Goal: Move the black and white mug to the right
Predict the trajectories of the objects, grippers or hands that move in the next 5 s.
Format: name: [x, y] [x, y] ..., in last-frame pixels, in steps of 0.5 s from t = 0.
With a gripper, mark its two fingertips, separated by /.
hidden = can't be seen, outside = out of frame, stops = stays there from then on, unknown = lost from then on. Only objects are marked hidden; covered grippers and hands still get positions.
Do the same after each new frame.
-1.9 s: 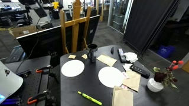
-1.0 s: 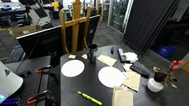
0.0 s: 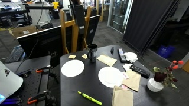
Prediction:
gripper: [83, 33]/[78, 24] [95, 37]/[88, 30] [99, 42]/[92, 36] [97, 43]/[90, 38] [97, 45]/[90, 39] [98, 47]/[91, 42] [98, 49]/[91, 45] [98, 50]/[91, 45] [98, 51]/[91, 46] [100, 53]/[92, 49] [99, 55]/[93, 51]

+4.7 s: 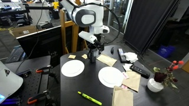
black and white mug: [92, 53] [92, 53] [92, 53] [93, 54] [93, 55] [93, 58] [89, 62] [87, 67] [87, 69] [90, 70] [92, 71]
gripper: [100, 54]/[92, 50] [98, 55]/[94, 53] [96, 54]/[96, 54] [96, 55]/[96, 54] [97, 56]/[96, 56] [96, 60]/[95, 59] [91, 64]/[91, 63] [87, 69]/[87, 68] [87, 71]/[87, 70] [89, 73]/[90, 72] [92, 75]/[92, 73]

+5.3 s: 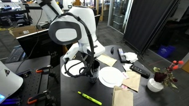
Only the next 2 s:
gripper: [92, 76]/[93, 72] [92, 75]/[94, 64] [89, 66]/[91, 56] [85, 54]/[87, 46] [82, 46]/[84, 39]

